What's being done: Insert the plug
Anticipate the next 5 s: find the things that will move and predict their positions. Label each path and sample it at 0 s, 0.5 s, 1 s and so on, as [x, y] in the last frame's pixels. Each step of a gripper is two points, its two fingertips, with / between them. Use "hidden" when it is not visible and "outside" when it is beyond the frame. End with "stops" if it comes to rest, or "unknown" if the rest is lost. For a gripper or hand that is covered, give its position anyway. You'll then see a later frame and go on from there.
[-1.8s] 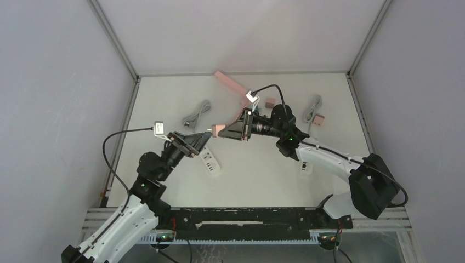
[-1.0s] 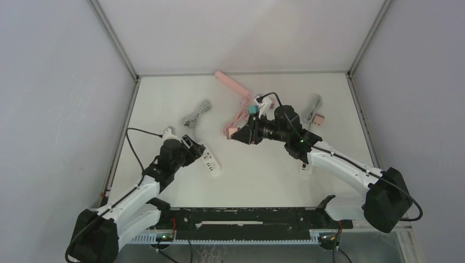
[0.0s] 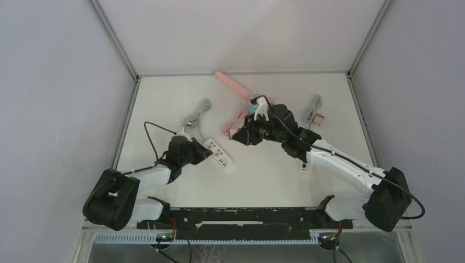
pink plug adapter: [235, 134] [234, 137] [233, 141] [232, 141] [231, 141] [238, 144] stops
white power strip: [219, 155] [221, 156] [222, 156] [230, 156] [239, 156] [247, 157] stops
robot's left gripper: [210, 153]/[212, 152] [207, 157]/[212, 154] [201, 147]/[207, 143] [212, 143]/[214, 142] [223, 144]/[225, 144] [231, 146]/[233, 146] stops
robot's right gripper: [233, 137]/[237, 135] [233, 141]/[237, 139] [233, 145]/[237, 142] [228, 141]/[232, 138] [231, 142]/[235, 139] [241, 145]/[244, 142] stops

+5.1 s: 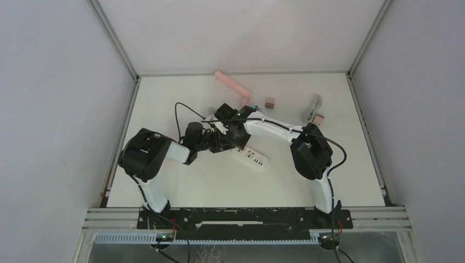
robot's left gripper: [233, 146]/[235, 146] [233, 146]/[235, 146] [233, 146]/[235, 146] [233, 146]/[235, 146] [233, 146]/[235, 146] [230, 148]/[234, 147] [217, 145]/[226, 143] [193, 141]/[205, 139] [158, 133]/[179, 132] [153, 135]/[176, 135] [151, 136]/[174, 135]
robot's right gripper: [242, 148]/[244, 143] [243, 147]/[245, 143] [241, 148]/[243, 144] [243, 147]/[245, 143] [242, 147]/[245, 143] [241, 151]/[248, 141] [245, 141]/[259, 126] [272, 124]/[293, 116] [296, 114]/[319, 112] [314, 114]/[333, 119] [317, 118]/[330, 122]

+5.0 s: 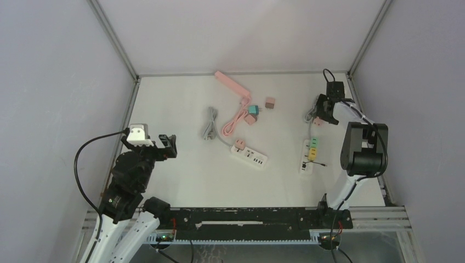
pink plug adapter: [318, 120] [319, 121] [320, 122] [314, 121] [304, 116] hidden hidden hidden hidden hidden [230, 139]
robot's left gripper: [151, 136]/[174, 135] [149, 136]/[173, 134] [149, 137]/[172, 135] [156, 136]/[178, 136] [172, 136]/[191, 137] [194, 137]/[209, 139] [210, 137]/[221, 140] [221, 143]/[229, 145] [228, 146]/[232, 147] [229, 145]/[232, 146] [227, 138]/[230, 140]
robot's right gripper: [317, 117]/[330, 122] [315, 119]/[326, 122] [317, 120]/[325, 123] [317, 119]/[325, 122] [286, 120]/[296, 120] [257, 138]/[265, 133] [236, 153]/[241, 144] [230, 155]/[234, 145] [228, 156]/[232, 146] [228, 156]/[233, 145] [230, 149]/[239, 135]

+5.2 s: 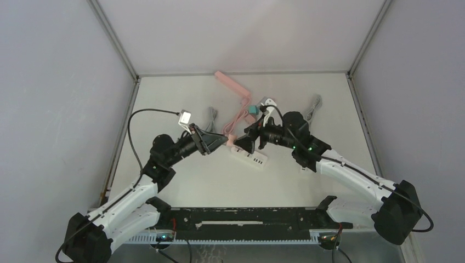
pink plug adapter: [230, 139] [230, 135] [230, 131] [232, 131] [239, 132] [246, 132] [252, 139] hidden hidden hidden [250, 147]
robot's left gripper: [225, 136]/[227, 137] [220, 128]/[221, 130] [224, 128]/[224, 130] [226, 129]/[226, 131] [225, 133]/[227, 135] [216, 139]/[223, 139] [213, 146]/[222, 143] [220, 152]/[228, 148] [227, 153]/[232, 149] [229, 148]/[233, 146] [231, 149]/[234, 147]
robot's right gripper: [233, 142]/[243, 131] [230, 133]/[235, 129] [229, 134]/[230, 131] [229, 134]/[230, 132] [235, 136]/[236, 134] [248, 133]/[251, 130] [254, 142]/[257, 138] [252, 146]/[255, 142] stops

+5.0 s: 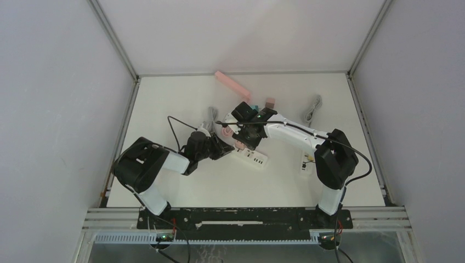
pink plug adapter: [240, 144] [240, 144] [240, 144] [240, 144] [240, 144] [240, 144] [240, 144] [240, 144] [236, 145] [230, 146] [209, 141]
white power strip: [249, 156] [249, 156] [249, 156] [249, 156] [249, 156] [249, 156] [249, 156] [249, 156] [245, 157] [240, 157] [219, 153]
robot's left gripper: [231, 149]/[234, 147] [231, 150]/[234, 147] [231, 150]/[234, 147] [231, 150]/[234, 148] [231, 150]/[234, 148] [231, 150]/[234, 147] [227, 145]/[232, 142] [203, 139]/[212, 135] [151, 130]/[170, 124] [144, 133]/[166, 129] [143, 133]/[165, 128]
robot's right gripper: [250, 147]/[253, 143] [251, 151]/[254, 146] [250, 151]/[253, 147] [250, 151]/[252, 147] [250, 152]/[253, 147] [251, 151]/[253, 147] [249, 157]/[255, 146] [252, 160]/[263, 144] [255, 167]/[266, 152] [255, 167]/[262, 157] [225, 162]/[232, 153]

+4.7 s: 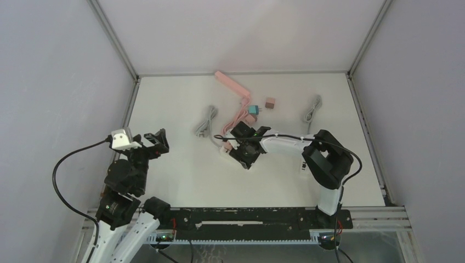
pink plug adapter: [227, 146] [204, 139] [199, 136] hidden hidden [198, 135] hidden hidden hidden [161, 124] [161, 124]
pink plug adapter: hidden hidden [208, 142] hidden hidden hidden hidden hidden hidden [167, 129] [167, 129]
white power strip: [237, 158] [214, 152] [209, 149] [209, 149] [209, 149] [209, 149] [189, 143] [171, 137] stops
robot's left gripper: [141, 134]/[163, 128] [150, 136]/[171, 130] [165, 148]/[183, 141] [188, 157]/[206, 150] [203, 155]/[221, 147] [208, 157]/[221, 151] [190, 148]/[199, 142] [172, 144]/[180, 137] [171, 143]/[185, 132] [202, 128]/[220, 126] [220, 127]/[235, 128]
robot's right gripper: [245, 167]/[251, 158] [214, 158]/[222, 149] [221, 157]/[233, 144] [252, 145]/[270, 136] [268, 135]/[288, 130] [265, 136]/[285, 131] [264, 136]/[284, 132] [264, 137]/[283, 132] [264, 137]/[283, 132] stops

